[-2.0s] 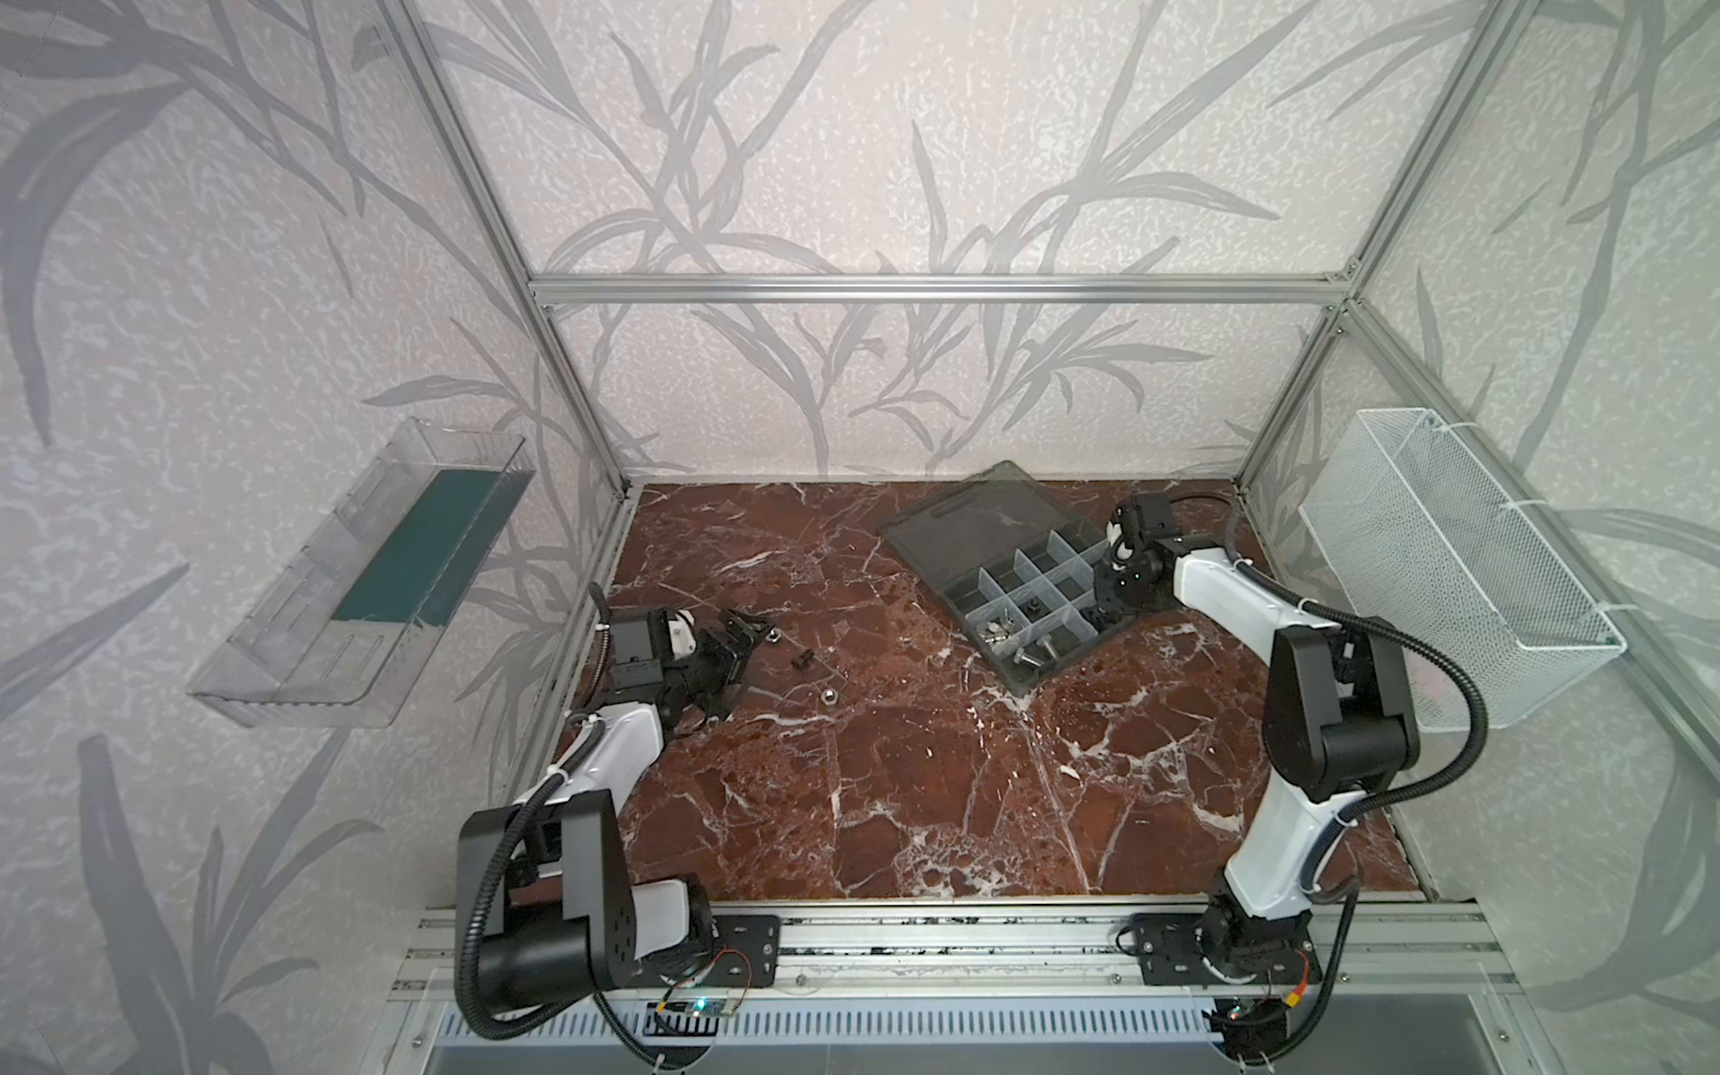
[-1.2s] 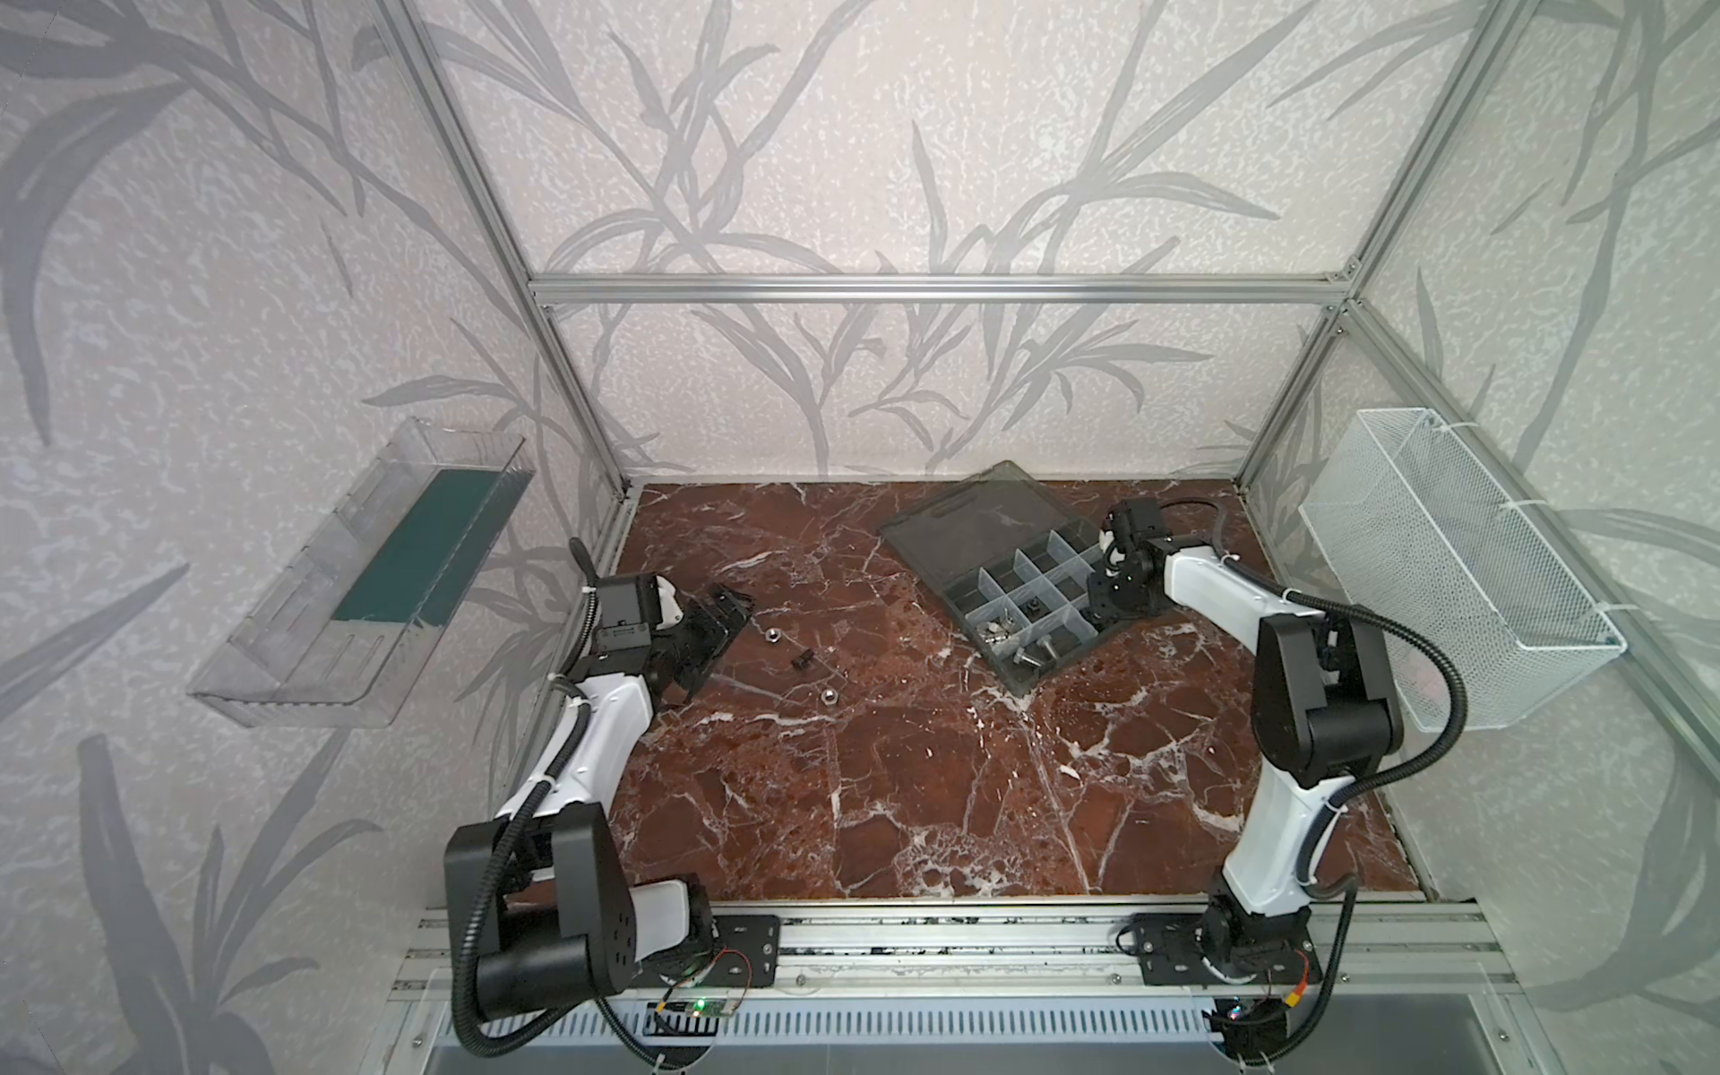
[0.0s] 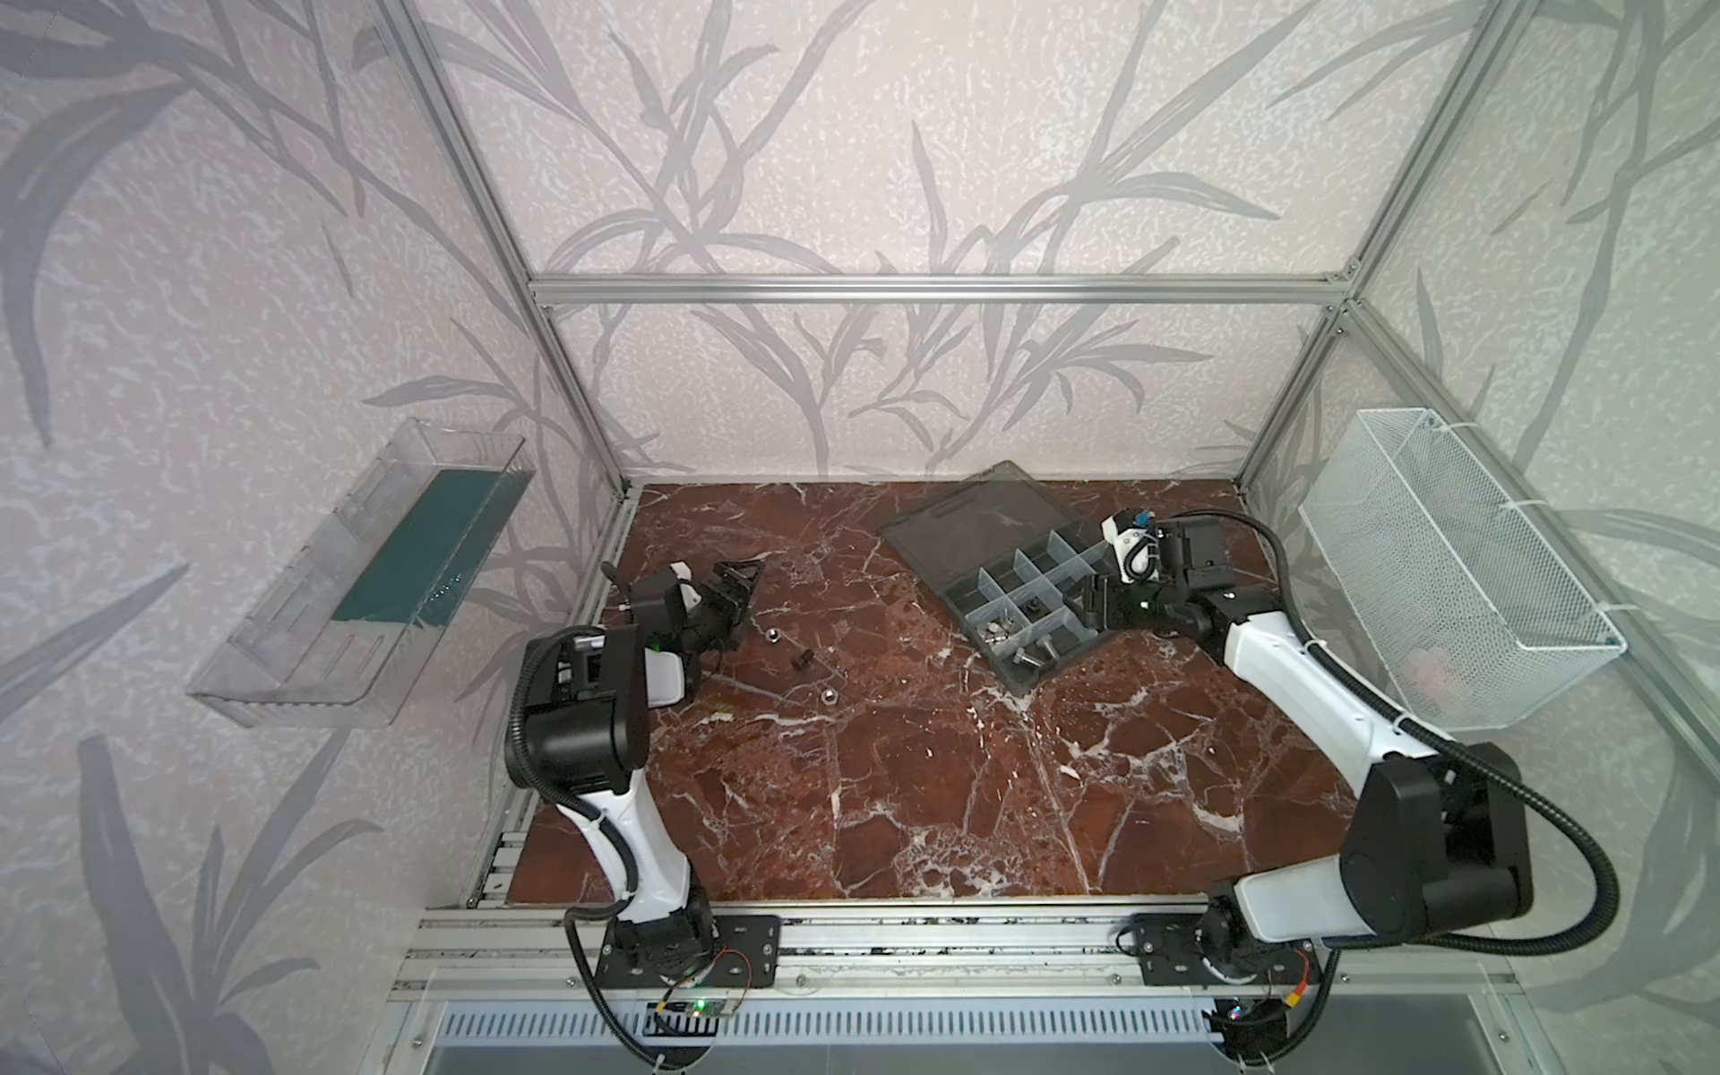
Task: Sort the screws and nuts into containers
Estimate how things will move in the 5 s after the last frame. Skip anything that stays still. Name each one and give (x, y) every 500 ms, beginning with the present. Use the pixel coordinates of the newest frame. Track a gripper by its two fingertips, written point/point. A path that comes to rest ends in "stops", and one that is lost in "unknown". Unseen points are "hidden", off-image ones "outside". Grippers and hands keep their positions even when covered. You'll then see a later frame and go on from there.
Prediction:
left gripper: (761, 567)/(726, 564) (774, 575)/(742, 567) (793, 575)/(761, 570) (801, 590)/(774, 572) (809, 605)/(787, 575) (822, 645)/(810, 611) (822, 658)/(820, 623) (820, 660)/(818, 629) (819, 662)/(816, 635) (816, 663)/(813, 641) (811, 662)/(806, 648)

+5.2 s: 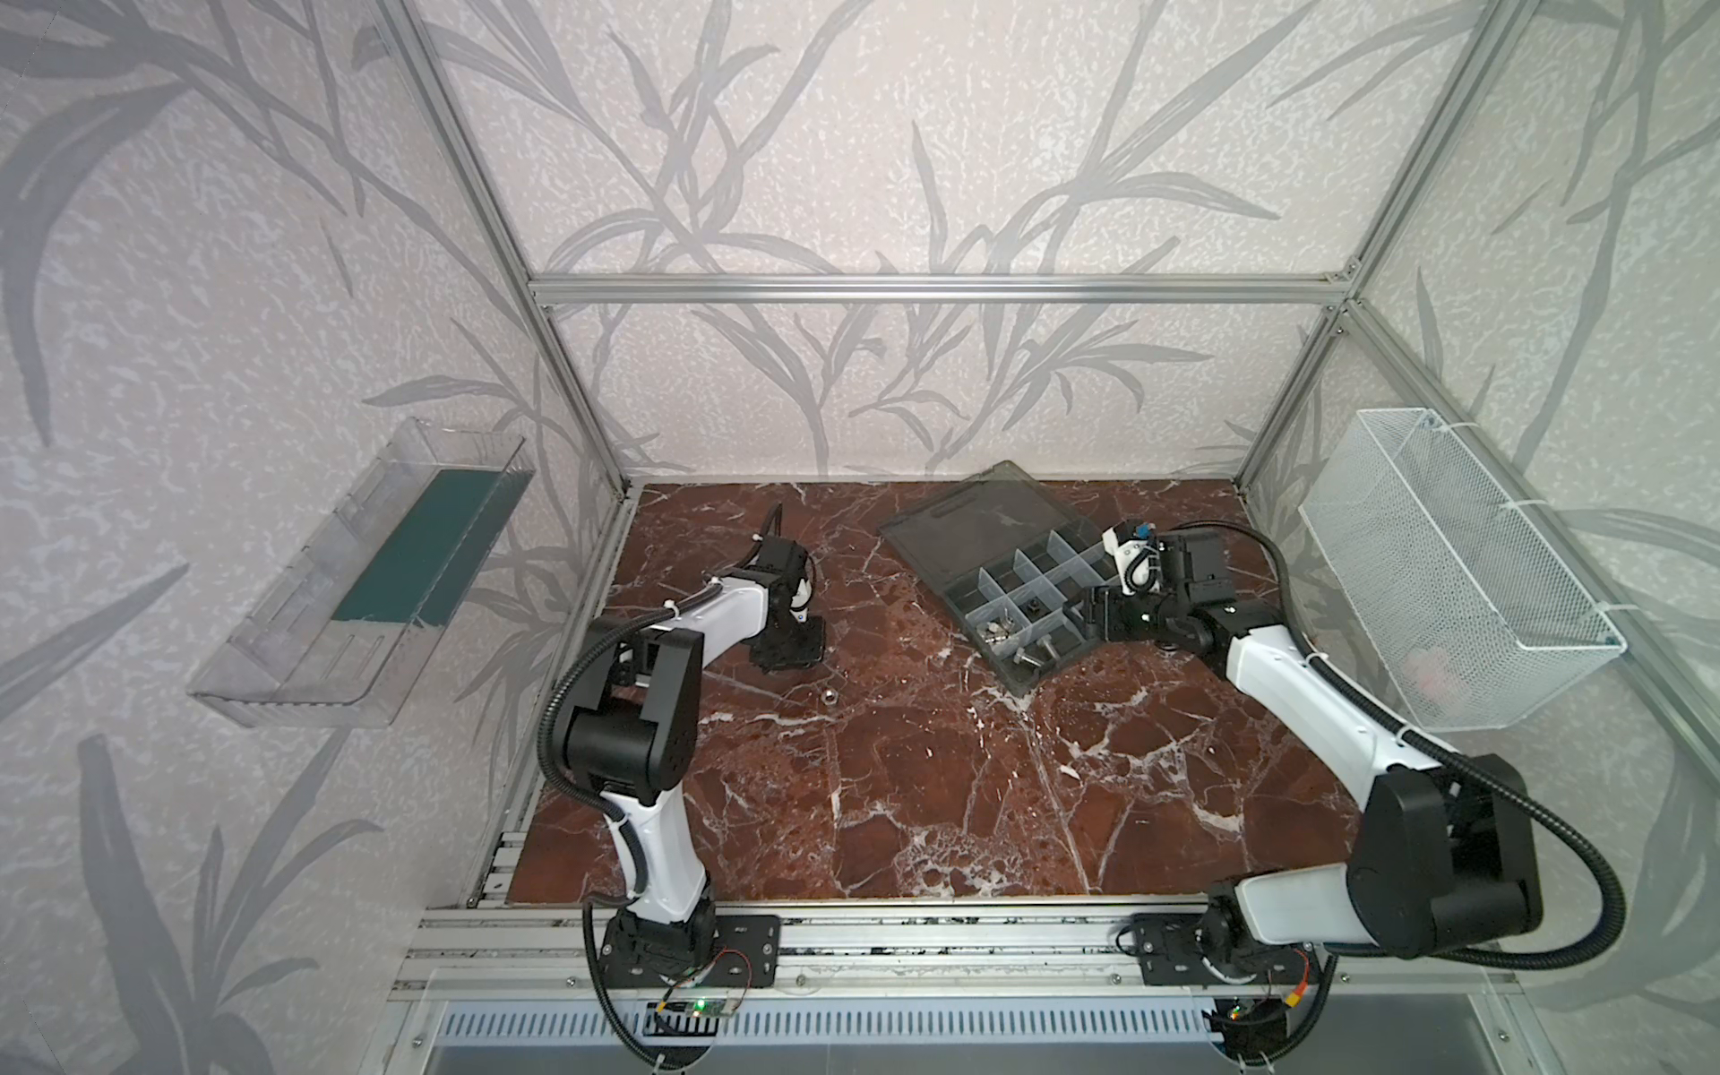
left gripper: (809, 661)/(804, 650) (835, 648)/(829, 637) (925, 587)/(922, 576) (1021, 585)/(1019, 574) (1080, 596)/(1077, 585) (1108, 604)/(1105, 593) (1110, 609)/(1107, 598) (1119, 610)/(1112, 591) (1075, 596)/(1065, 567) (977, 585)/(970, 553) (883, 647)/(870, 628)
right gripper: (1096, 632)/(1091, 597) (1105, 629)/(1100, 594) (1155, 633)/(1162, 600) (1172, 640)/(1186, 607) (1177, 650)/(1192, 619) (1179, 660)/(1193, 631) (1177, 656)/(1193, 629) (1177, 656)/(1193, 629) (1169, 654)/(1183, 625) (1150, 648)/(1160, 615) (1115, 640)/(1123, 603)

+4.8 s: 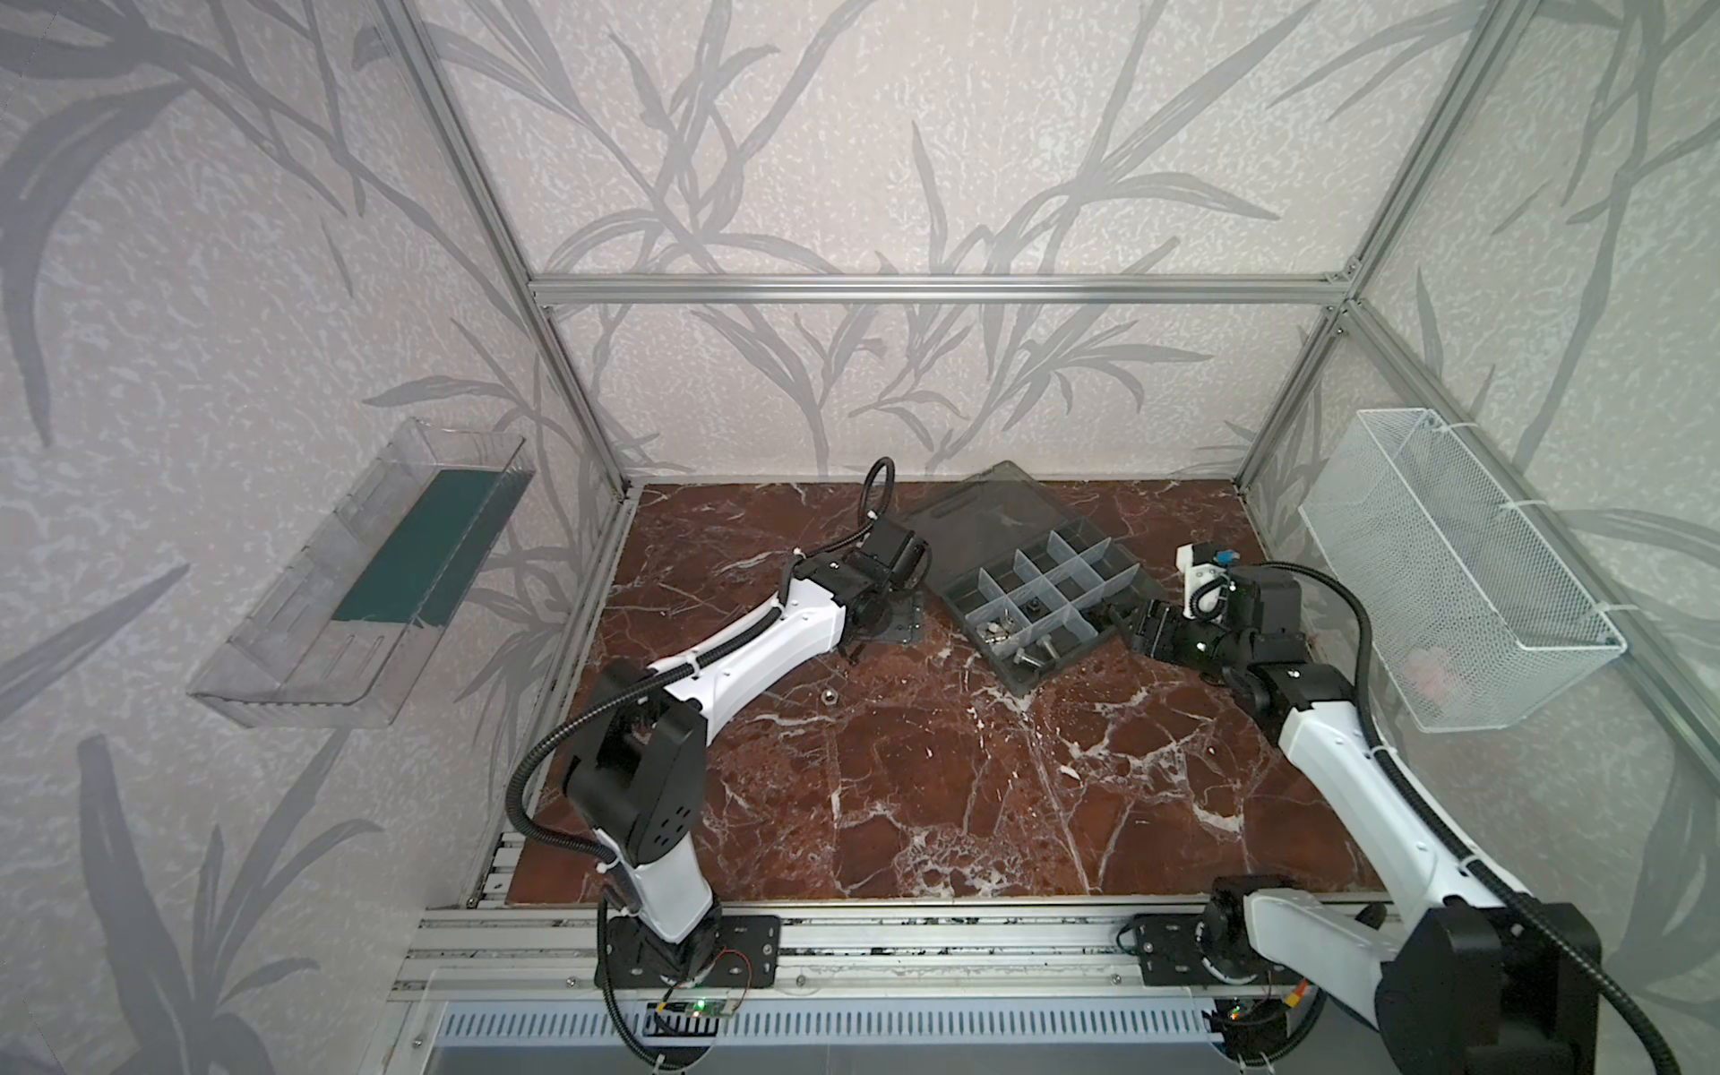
left gripper: (914, 640)/(908, 613) (845, 655)/(822, 645) (835, 648)/(800, 648) (829, 650)/(793, 650) (817, 646)/(797, 646) (829, 631)/(817, 629) (858, 608)/(849, 602) (887, 585)/(881, 575) (984, 554)/(979, 543) (1027, 552)/(1023, 541) (1070, 557)/(1067, 546)
right gripper: (1126, 640)/(1134, 602) (1102, 640)/(1110, 605) (1102, 645)/(1110, 608) (1105, 648)/(1113, 610) (1105, 648)/(1113, 610) (1112, 649)/(1121, 611) (1125, 651)/(1136, 613) (1137, 653)/(1150, 615) (1140, 656)/(1153, 621) stops

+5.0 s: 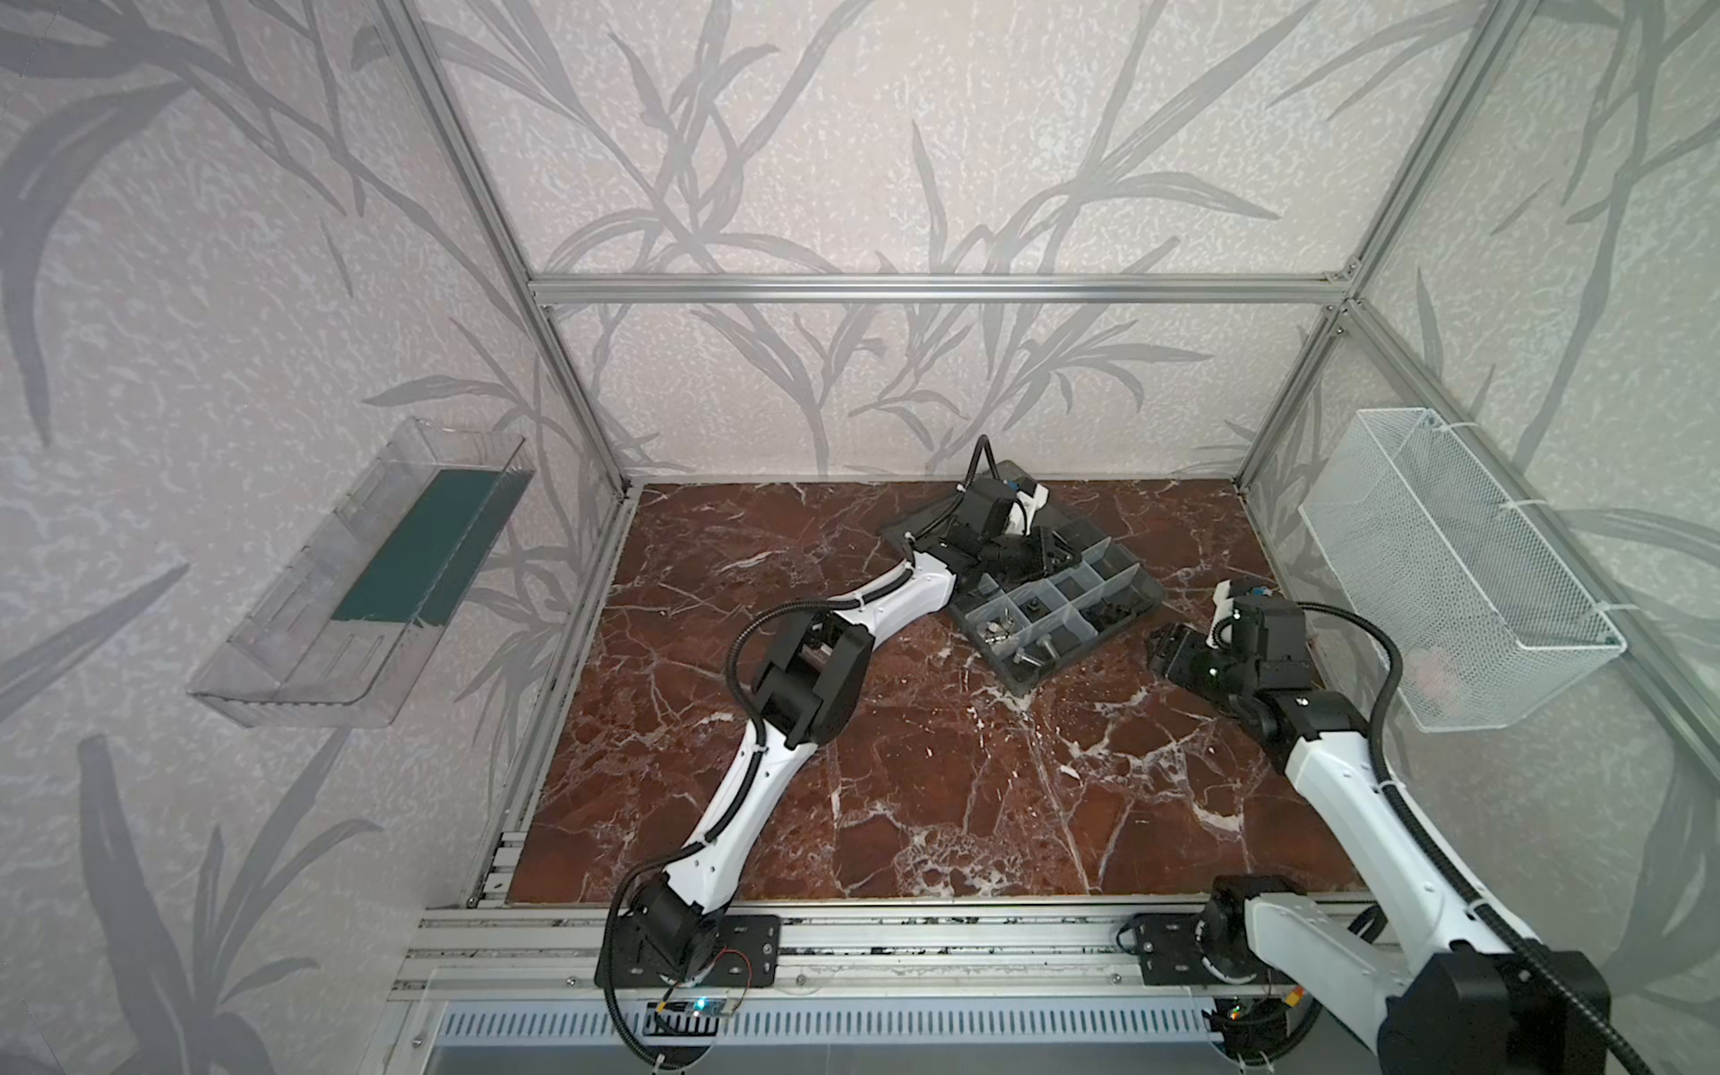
left gripper: (1072, 559)/(1070, 548) (1071, 575)/(1069, 565) (1067, 586)/(1064, 575) (1066, 581)/(1062, 563) (1054, 550)/(1051, 529) (933, 643)/(928, 620) (880, 688)/(868, 670) (866, 703)/(845, 695) (857, 710)/(827, 708) (855, 705)/(819, 705) (850, 700)/(815, 700)

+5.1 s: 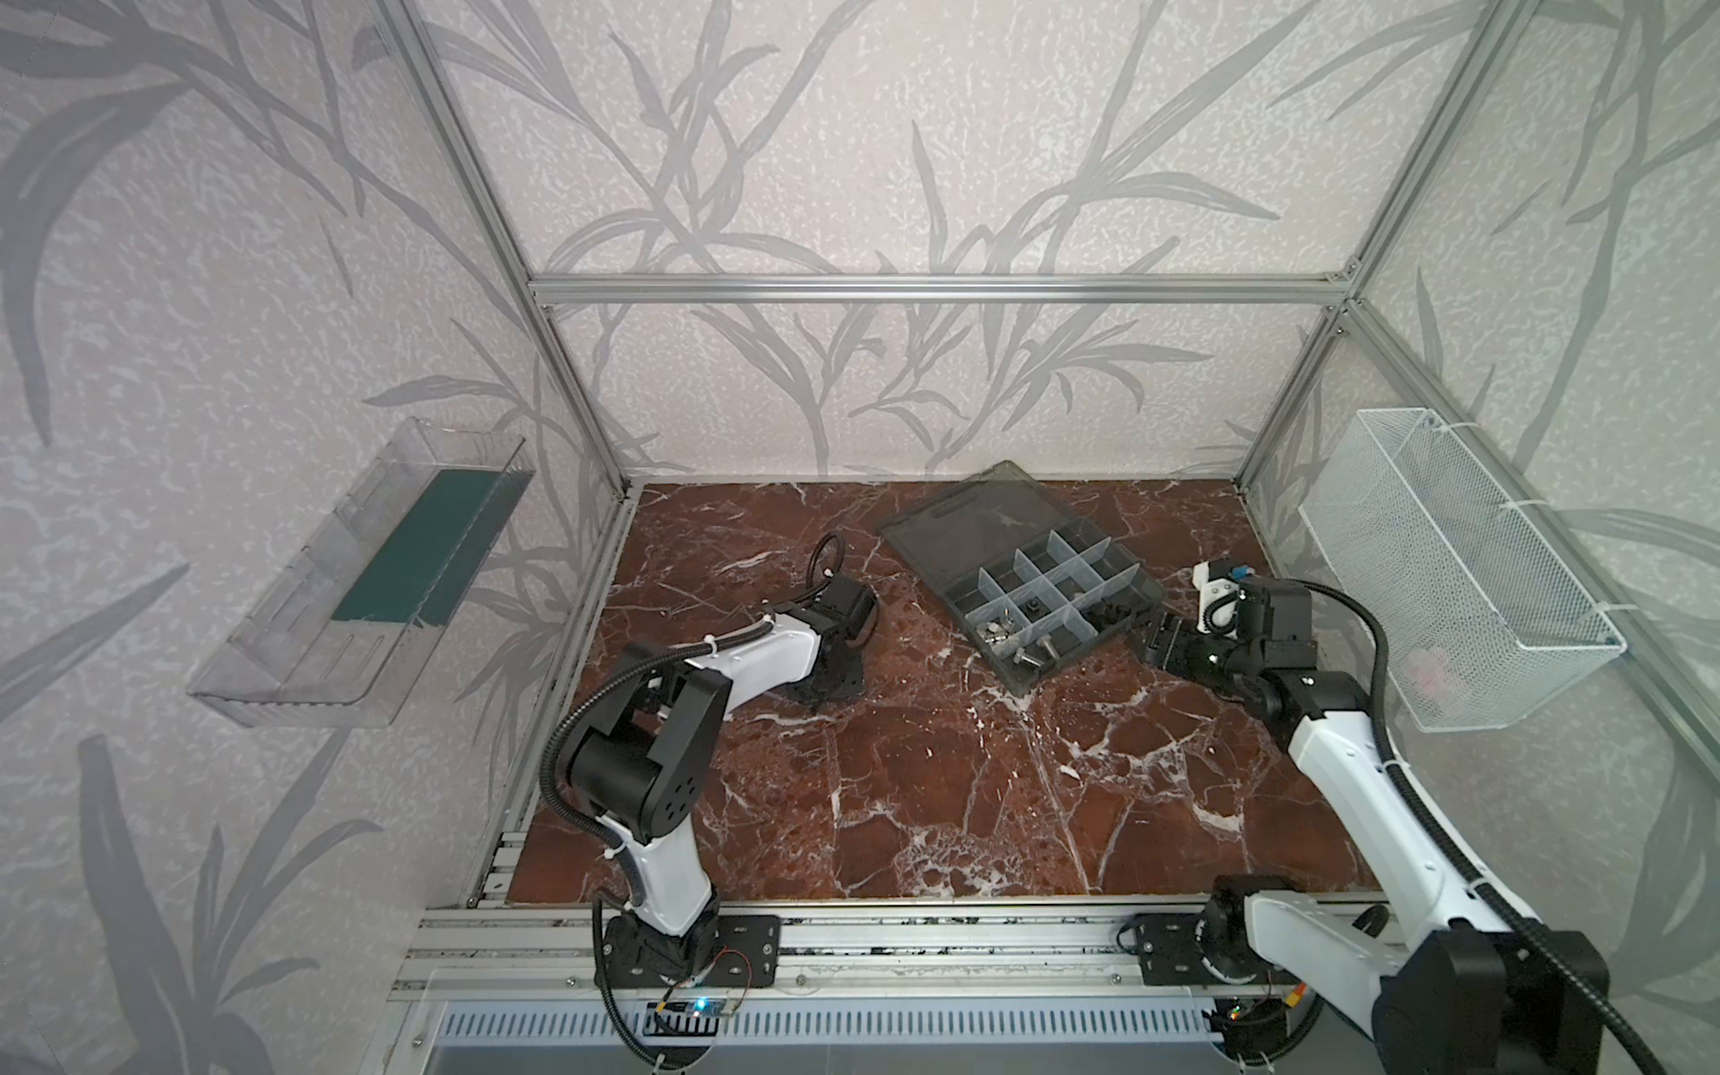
left gripper: (849, 699)/(814, 699) (847, 699)/(814, 699) (839, 699)/(819, 699) (836, 699)/(822, 699) (854, 674)/(841, 673) (901, 617)/(891, 613) (998, 565)/(994, 554) (1050, 563)/(1048, 552) (1061, 571)/(1058, 560) (1071, 579)/(1068, 569) (1075, 582)/(1070, 565)

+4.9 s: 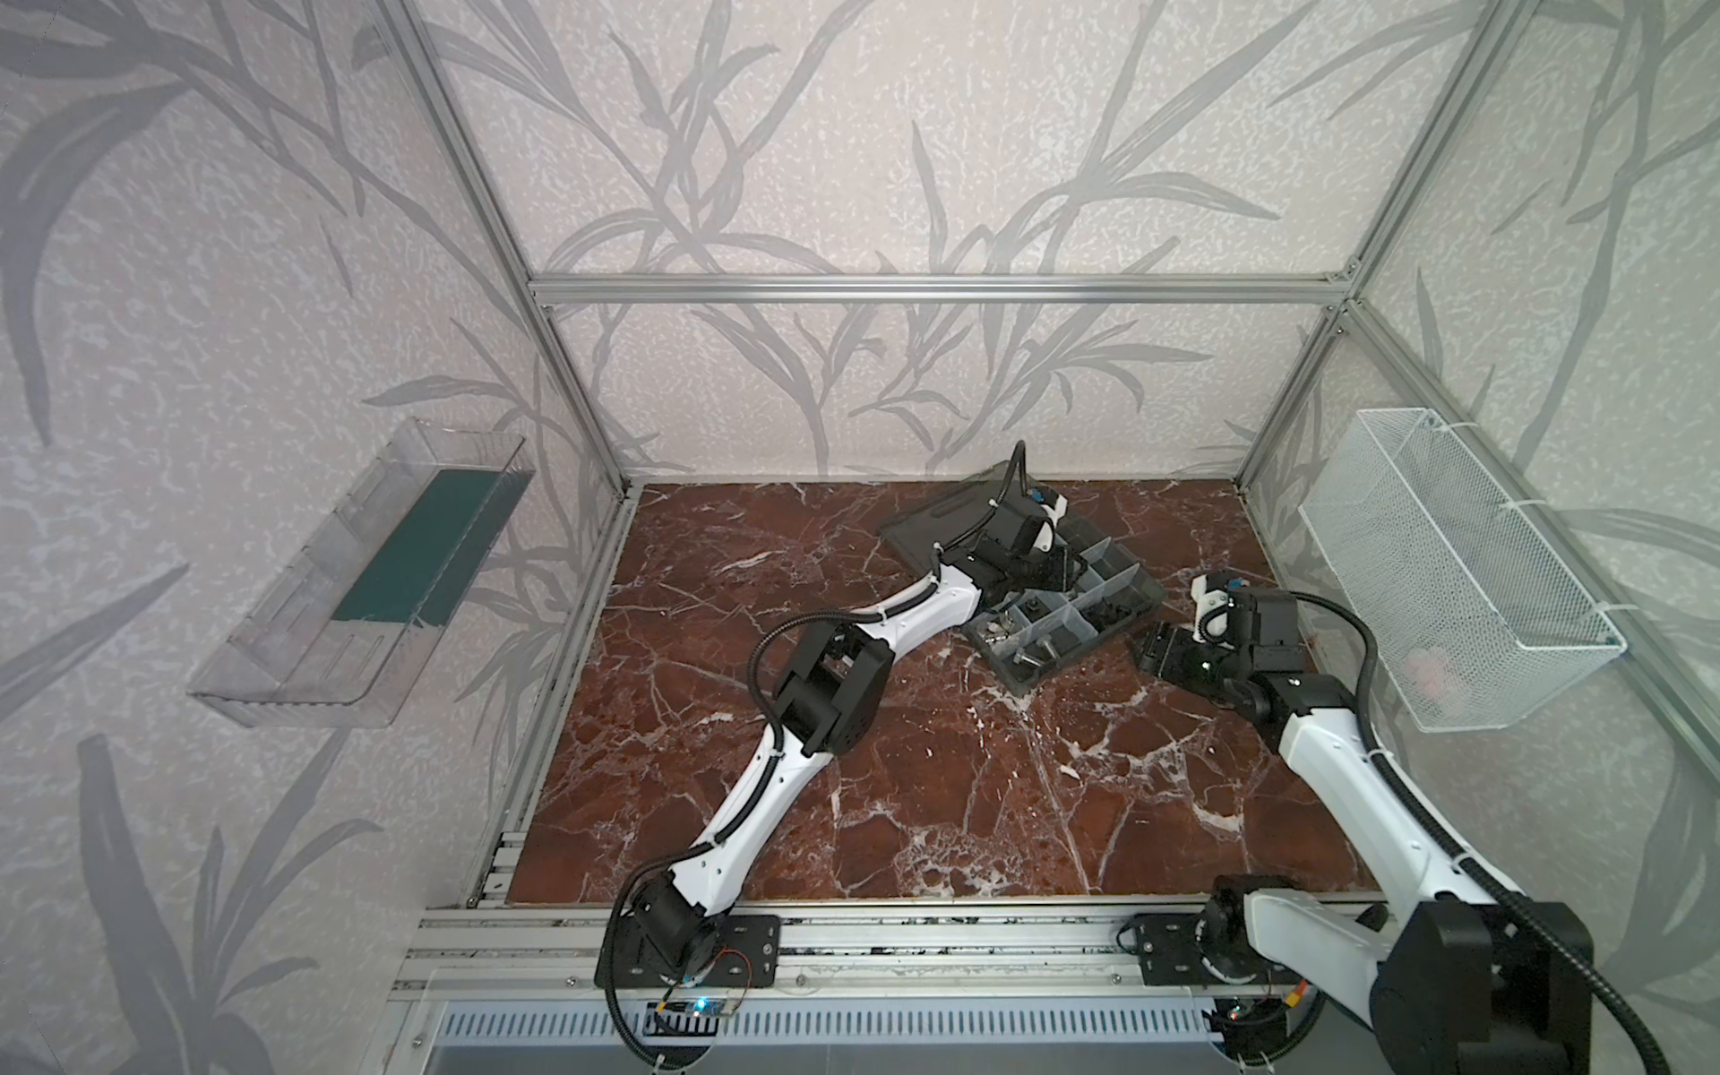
left gripper: (1075, 583)/(1070, 567) (1075, 580)/(1070, 559) (976, 554)/(976, 521) (879, 609)/(863, 578) (798, 630)/(713, 627) (769, 643)/(672, 656) (746, 631)/(647, 656) stops
right gripper: (1137, 666)/(1148, 629) (1137, 664)/(1148, 629) (1137, 648)/(1142, 613) (1123, 671)/(1123, 639) (1117, 665)/(1117, 626) (1101, 664)/(1101, 622) stops

